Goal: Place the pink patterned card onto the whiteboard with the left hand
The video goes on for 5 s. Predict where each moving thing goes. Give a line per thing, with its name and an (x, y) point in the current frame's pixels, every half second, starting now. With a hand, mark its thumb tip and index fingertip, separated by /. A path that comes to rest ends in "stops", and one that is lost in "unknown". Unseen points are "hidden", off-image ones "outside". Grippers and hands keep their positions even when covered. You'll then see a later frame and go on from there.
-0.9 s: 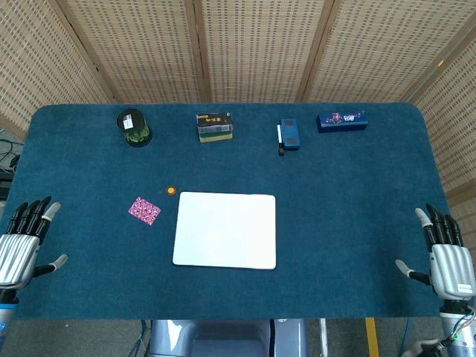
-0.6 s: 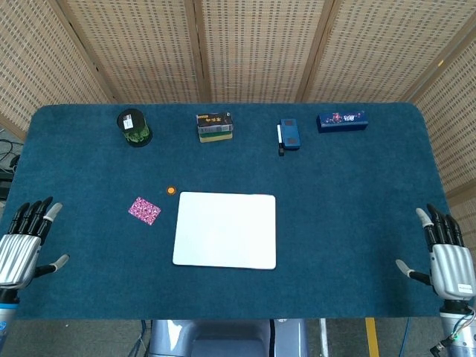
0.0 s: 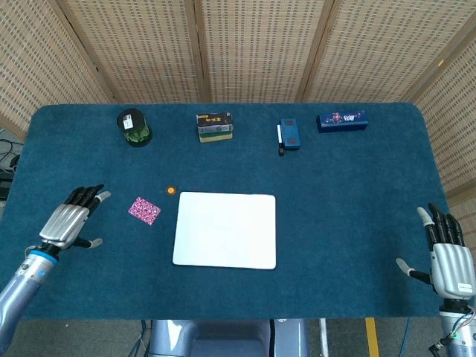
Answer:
pink patterned card: (144, 210) (144, 210) (144, 210) (144, 210) (144, 210) (144, 210) (143, 211) (161, 212) (198, 224) (214, 224) (216, 224)
left robot hand: (101, 241)/(109, 193) (125, 223)/(139, 187) (134, 225)/(147, 196) (139, 224)/(152, 196) (140, 223)/(153, 198) (142, 222)/(153, 199) (143, 222)/(151, 203) (161, 222)/(169, 204) (196, 234)/(204, 218) (208, 237)/(227, 206) (188, 210)/(203, 180)

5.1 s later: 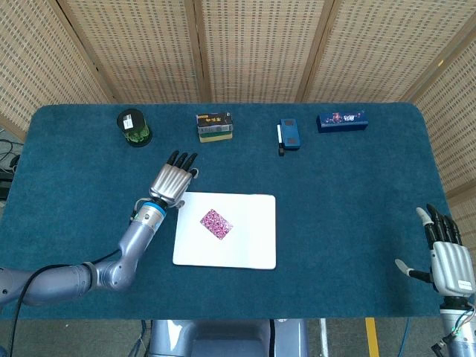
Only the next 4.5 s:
orange round magnet: hidden (171, 190) (171, 190) (171, 190) (171, 190) (171, 188) (176, 188) (192, 200) hidden (219, 225)
left robot hand: (183, 203)/(196, 175) (169, 195)/(177, 172) (170, 197)/(177, 178) (171, 196)/(176, 183) (172, 196)/(176, 184) (172, 194)/(176, 183) (176, 196)/(181, 185) (196, 212)/(202, 201) (212, 230)/(223, 216) (213, 233)/(236, 205)

